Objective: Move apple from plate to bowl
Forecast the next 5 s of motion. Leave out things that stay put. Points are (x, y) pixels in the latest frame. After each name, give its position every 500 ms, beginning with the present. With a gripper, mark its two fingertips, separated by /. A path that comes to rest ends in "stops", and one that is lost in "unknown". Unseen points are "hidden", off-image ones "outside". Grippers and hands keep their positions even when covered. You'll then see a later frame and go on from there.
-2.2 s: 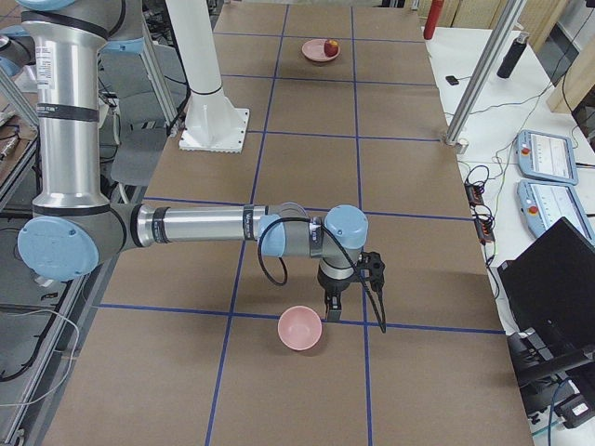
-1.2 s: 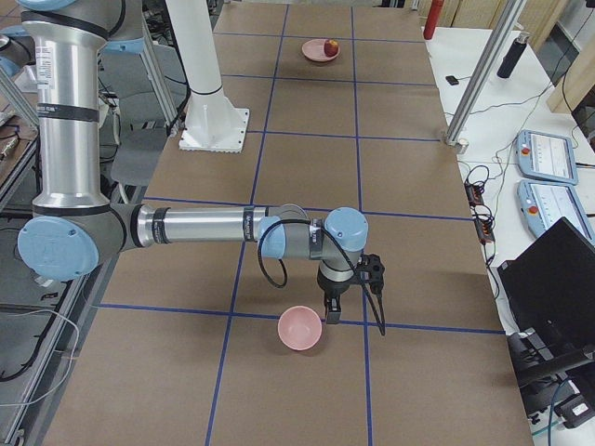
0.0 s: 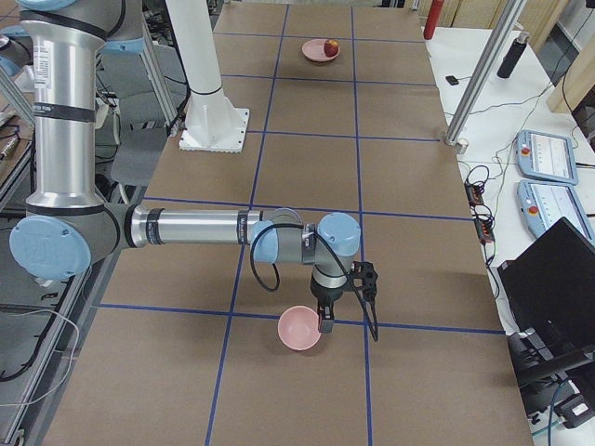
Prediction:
pink bowl: (299, 328) hidden hidden hidden hidden hidden hidden (326, 276) (338, 218) (351, 154) (352, 115)
robot's right gripper: (317, 304)/(319, 337) (307, 331)/(311, 365) (300, 332)/(303, 366) (297, 332)/(299, 366) (301, 331)/(303, 365) (300, 330)/(302, 362) (301, 335)/(301, 348) (319, 302)/(319, 304) (360, 234)/(360, 235) (366, 164)/(366, 165) (346, 127)/(346, 128)

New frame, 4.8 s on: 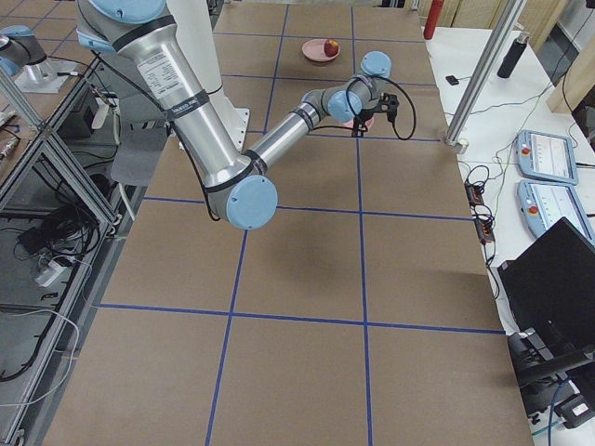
pink bowl: (359, 117) (344, 111) (342, 115) (341, 120) (341, 124) stops
robot's left gripper: outside outside outside outside outside outside (342, 12)/(342, 21) (334, 29)/(334, 39) (333, 35)/(332, 45) stops
robot's right gripper: (356, 136)/(356, 137) (340, 123)/(340, 124) (343, 131)/(343, 131) (341, 133)/(341, 134) (342, 130)/(342, 137) (352, 111)/(353, 130) (371, 112)/(371, 133) (371, 121)/(374, 142) (373, 123)/(375, 144) (372, 126)/(375, 147) (370, 127)/(373, 147)

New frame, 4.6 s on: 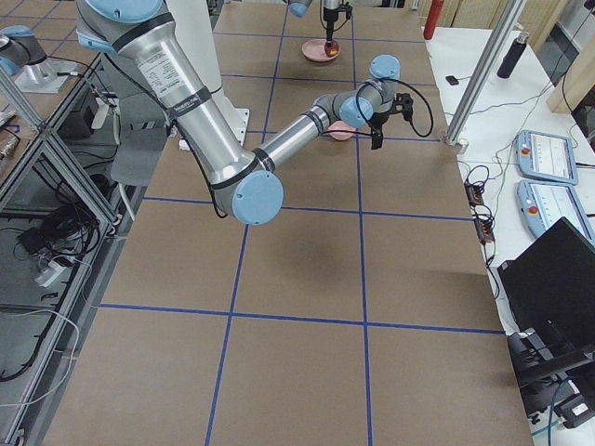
red apple: (331, 47) (331, 49) (331, 49) (332, 48) (333, 44) (340, 44) (352, 62) (351, 90) (351, 109) hidden hidden
robot's left gripper: (329, 36)/(328, 44) (331, 36)/(330, 45) (331, 37)/(331, 46) (332, 39)/(331, 46) (332, 34)/(331, 41) (340, 31)/(340, 37) (352, 58)/(356, 63) (351, 86)/(356, 92) (346, 104)/(351, 109) (340, 111)/(345, 116) (338, 106)/(344, 112)
robot's right gripper: (372, 126)/(374, 147) (370, 127)/(373, 147) (369, 127)/(372, 147) (368, 128)/(371, 148) (368, 127)/(371, 148) (371, 133)/(374, 154) (375, 152)/(380, 173) (376, 160)/(382, 182) stops

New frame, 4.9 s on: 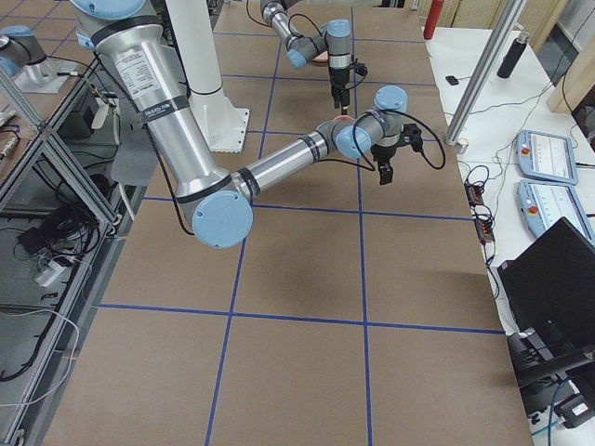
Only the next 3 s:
robot's left gripper: (338, 108)/(344, 114) (343, 86)/(349, 92) (351, 47)/(351, 57) (355, 9)/(353, 21) outside stops
robot's right gripper: (376, 160)/(382, 182) (384, 172)/(392, 194) (388, 199)/(396, 223) (377, 245)/(386, 272) (364, 271)/(367, 302) (359, 277)/(359, 310) (357, 274)/(357, 307)

